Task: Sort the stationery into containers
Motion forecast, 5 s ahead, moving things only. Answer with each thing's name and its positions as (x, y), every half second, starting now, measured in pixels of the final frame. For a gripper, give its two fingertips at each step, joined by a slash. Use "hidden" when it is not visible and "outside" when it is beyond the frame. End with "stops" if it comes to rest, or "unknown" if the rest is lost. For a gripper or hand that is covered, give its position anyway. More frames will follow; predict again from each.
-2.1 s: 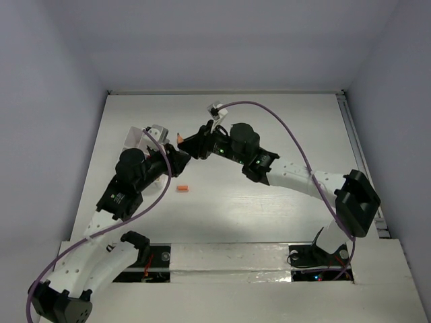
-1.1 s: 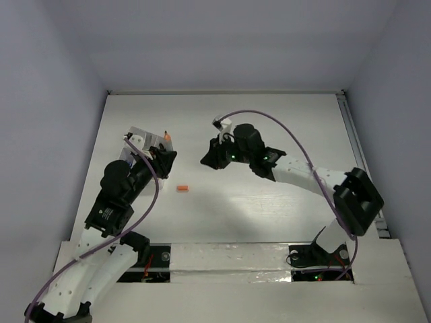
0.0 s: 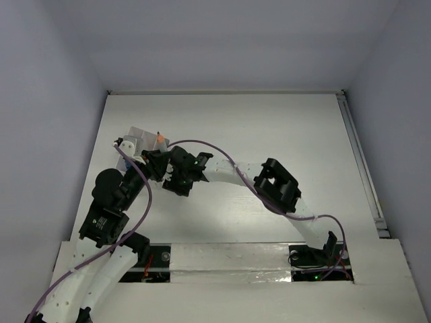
grey highlighter with orange tip: (163, 147) (162, 147) (180, 146) (196, 149) (201, 155) (203, 158) stops
orange highlighter cap: hidden hidden hidden (218, 130) (211, 130) (202, 130) (200, 130) (200, 130) (199, 134) (201, 139) (202, 139)
robot's left gripper: (167, 150)/(170, 151) (166, 150)/(169, 150) (182, 150)/(184, 151) (201, 152)/(203, 154) (205, 159)/(206, 161) stops
robot's right gripper: (180, 193)/(182, 183) (181, 188)/(182, 185) (212, 162)/(215, 159) (215, 127)/(217, 124) (208, 125)/(208, 123) (200, 124)/(199, 122) (199, 126)/(197, 124) (199, 125)/(197, 123) (196, 130)/(194, 129) (199, 136)/(197, 134) (199, 138)/(197, 136)

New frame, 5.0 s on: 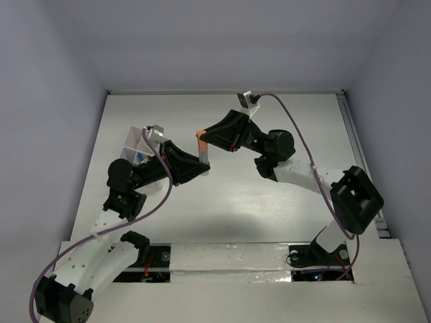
grey highlighter with orange tip: (204, 159) (206, 162) (207, 163) (203, 162) (180, 156) (163, 154) (158, 163) (153, 155) hidden hidden (172, 173)
orange highlighter cap: (202, 139) (207, 143) (209, 144) (205, 144) (180, 139) (162, 142) (154, 154) (149, 145) hidden hidden hidden
robot's left gripper: (208, 162)/(208, 164) (209, 165)/(209, 167) (213, 164)/(213, 166) (205, 167)/(206, 169) (177, 157)/(179, 157) (165, 159)/(168, 158) (158, 172)/(161, 171) (154, 161)/(157, 160) (155, 168)/(158, 166) stops
robot's right gripper: (199, 138)/(197, 136) (205, 142)/(203, 140) (209, 143)/(207, 142) (206, 148)/(204, 146) (197, 173)/(193, 170) (209, 177)/(207, 172) (219, 178)/(221, 171) (220, 184)/(222, 176) stops

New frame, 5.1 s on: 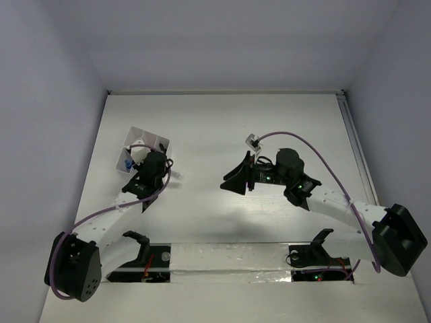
grey highlighter with orange tip: (172, 173) (201, 171) (226, 166) (232, 167) (232, 168) (199, 153) (158, 156) hidden hidden (157, 168) (156, 168)
orange highlighter cap: hidden (203, 182) (230, 176) (235, 176) (235, 177) (203, 162) (162, 165) (153, 169) (154, 173) (156, 176) (154, 177)
robot's left gripper: (152, 166)/(158, 162) (157, 165)/(161, 162) (162, 150)/(170, 147) (159, 142)/(169, 141) (155, 142)/(170, 144) (133, 146)/(160, 147) (119, 147)/(147, 143) stops
robot's right gripper: (220, 186)/(222, 179) (217, 185)/(221, 178) (209, 162)/(224, 158) (221, 159)/(231, 156) (229, 162)/(230, 161) (203, 148)/(206, 147) (146, 144)/(148, 142) (141, 145)/(143, 143) (143, 148)/(146, 146) (144, 156)/(151, 148) (151, 148)/(164, 134)

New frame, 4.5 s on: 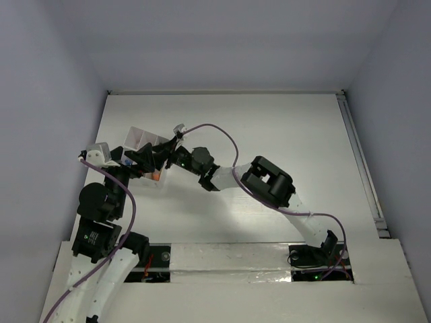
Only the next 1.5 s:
robot's left gripper: (122, 146)/(150, 142) (121, 146)/(149, 142) (132, 144)/(158, 141) (135, 135)/(161, 136)
robot's right gripper: (144, 155)/(151, 147) (149, 151)/(162, 137) (226, 135)/(247, 128) (275, 150)/(298, 150)

